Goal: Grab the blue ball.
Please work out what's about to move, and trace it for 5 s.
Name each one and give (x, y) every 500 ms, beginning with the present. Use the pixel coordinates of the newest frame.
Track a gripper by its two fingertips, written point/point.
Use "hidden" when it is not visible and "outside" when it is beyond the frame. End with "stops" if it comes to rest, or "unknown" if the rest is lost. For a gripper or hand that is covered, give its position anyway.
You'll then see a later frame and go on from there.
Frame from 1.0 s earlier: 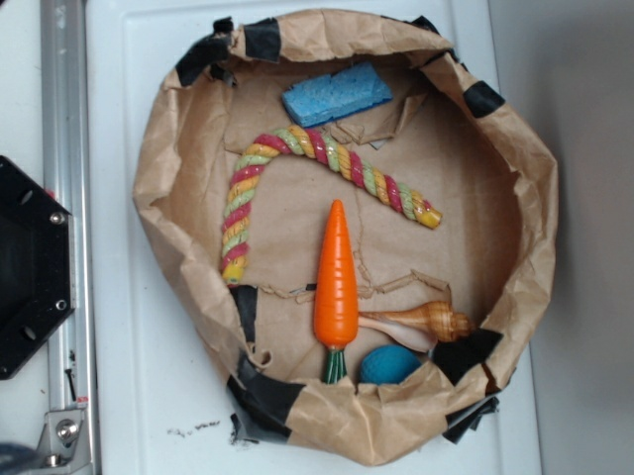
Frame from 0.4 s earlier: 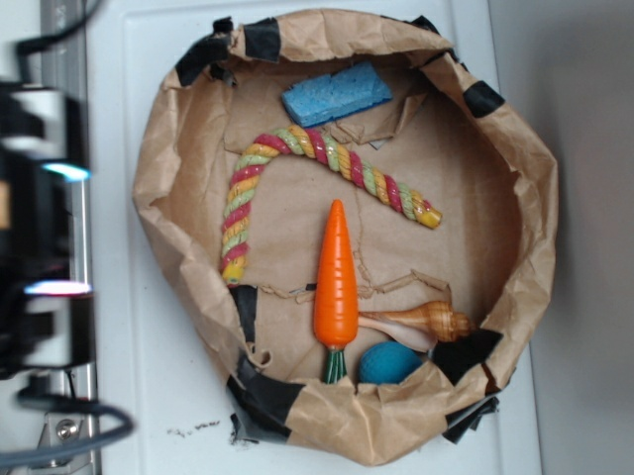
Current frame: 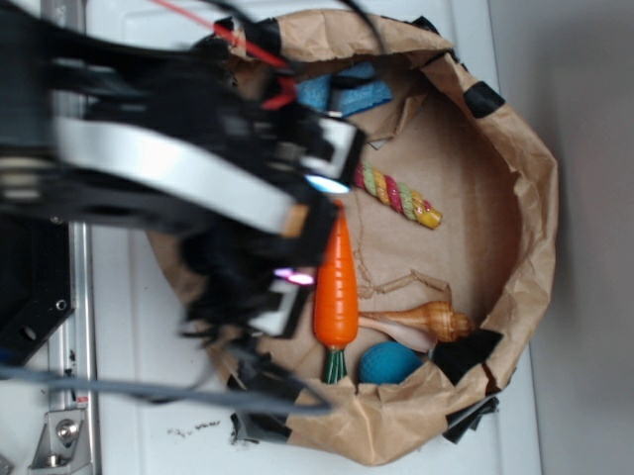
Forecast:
blue ball: (390, 371) (390, 371) (390, 371) hidden (398, 376) hidden (397, 349) (381, 376) (381, 376) (378, 377) (377, 380)
orange toy carrot: (336, 290) (336, 290) (336, 297) (328, 300) (292, 295) (327, 294) (301, 282) (295, 269) (295, 269) (295, 266) (296, 247)
brown spiral seashell: (423, 324) (423, 324) (423, 324) (421, 326) hidden hidden (416, 296) (415, 292) hidden hidden hidden
robot's right gripper: (330, 156)/(294, 267) (466, 162)/(421, 253) (419, 266)/(343, 332) (416, 298)/(339, 360) (440, 349)/(364, 396) (446, 358)/(397, 390) (394, 279)/(366, 302) (392, 202)/(360, 236) (425, 274)/(352, 327) (419, 351)/(333, 391) (412, 371)/(340, 403)

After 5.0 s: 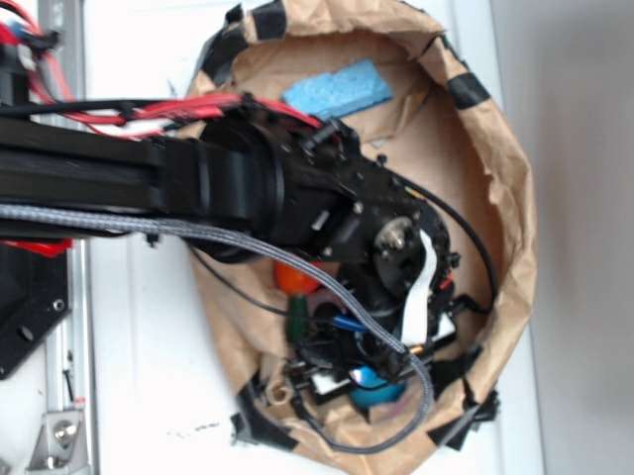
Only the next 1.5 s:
blue ball: (377, 380) (393, 372) (424, 305) (389, 209)
robot's right gripper: (412, 371)/(340, 403) (401, 367)/(350, 391) (427, 274)/(389, 307) (373, 108)/(358, 158)

